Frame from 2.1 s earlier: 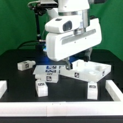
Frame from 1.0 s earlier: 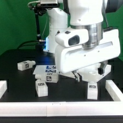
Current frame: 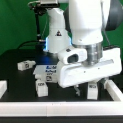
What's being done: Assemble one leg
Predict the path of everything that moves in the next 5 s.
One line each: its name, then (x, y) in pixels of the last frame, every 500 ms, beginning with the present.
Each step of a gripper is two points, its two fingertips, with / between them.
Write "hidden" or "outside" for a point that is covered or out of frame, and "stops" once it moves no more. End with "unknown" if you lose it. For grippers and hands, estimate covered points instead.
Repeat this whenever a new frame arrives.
white table leg with tags: (92, 90) (92, 90) (85, 86) (61, 69) (56, 68) (32, 68) (25, 69) (18, 71) (18, 75) stops
gripper: (81, 94)/(100, 89) (84, 95)/(99, 91) (82, 90)/(90, 88) (56, 72)/(64, 70) (60, 73)/(68, 71) (24, 69)/(32, 68) (22, 72)/(30, 70) (14, 75)/(22, 73) (15, 78)/(22, 77) (13, 77)/(29, 74) (37, 67)/(52, 63)

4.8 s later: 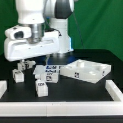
white square tabletop: (86, 71) (86, 71) (86, 71) (86, 71) (86, 71) (86, 71) (87, 71) (84, 62) (81, 59) (82, 59) (83, 63)
gripper: (28, 69)/(44, 65) (36, 67)/(51, 64) (63, 68)/(73, 65) (64, 69)/(74, 66) (74, 78)/(83, 73) (75, 79)/(85, 75) (79, 77)/(81, 77) (74, 67)/(75, 67) (63, 62)/(64, 62) (60, 61)/(62, 61) (59, 63)/(61, 63)

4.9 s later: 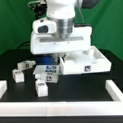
white square tabletop: (84, 61) (81, 70) (80, 76) (83, 82) (86, 88) (86, 91) (88, 93) stops
gripper: (60, 63)/(61, 63) (53, 70)/(55, 70) (54, 73)/(56, 73) (57, 82)/(59, 83) (59, 90)/(61, 90) (59, 91)/(61, 91) (60, 94)/(61, 94) (60, 95)/(62, 95) (60, 95)/(62, 95) (51, 89)/(70, 90) (48, 79)/(70, 80)

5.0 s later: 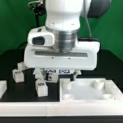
white table leg with tags: (42, 88) (42, 88) (42, 88) (42, 88) (42, 88) (42, 88) (42, 88) (42, 88) (40, 88) (44, 76) (59, 67)
gripper: (48, 79)/(70, 80) (33, 83)/(54, 80) (31, 83)/(53, 80) (31, 82)/(52, 80) (34, 85)/(54, 83) (32, 88)/(52, 85) (29, 89)/(49, 87) (29, 91)/(49, 89) (35, 90)/(44, 89) (40, 75)/(50, 74) (53, 66)/(63, 66)

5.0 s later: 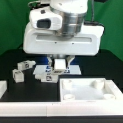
white table leg with tags: (59, 67) (85, 66) (93, 71) (96, 71) (102, 74) (109, 78) (114, 81) (113, 81) (112, 82) (111, 84) (110, 85)
gripper: (53, 66)/(63, 66) (80, 64)/(90, 63) (88, 66)/(98, 66) (90, 64)/(101, 64) (105, 70)/(115, 69) (105, 74)/(115, 73) (111, 74)/(121, 73) (107, 74)/(118, 74) (107, 74)/(117, 74) (107, 77)/(116, 77) (105, 79)/(114, 79)

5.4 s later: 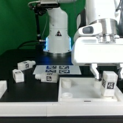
white table leg with tags: (109, 85) (109, 85) (108, 85) (106, 85) (106, 86) (110, 87) (111, 87) (111, 87) (111, 87) (111, 87) (110, 87)
gripper: (101, 80)/(118, 79) (103, 79)/outside (93, 81)/(116, 80) (99, 81)/(110, 81) (103, 80)/(113, 82) (108, 81)/(114, 83) (104, 80)/(122, 84) (104, 81)/outside (103, 82)/outside (107, 81)/(118, 81) (106, 80)/(114, 82)

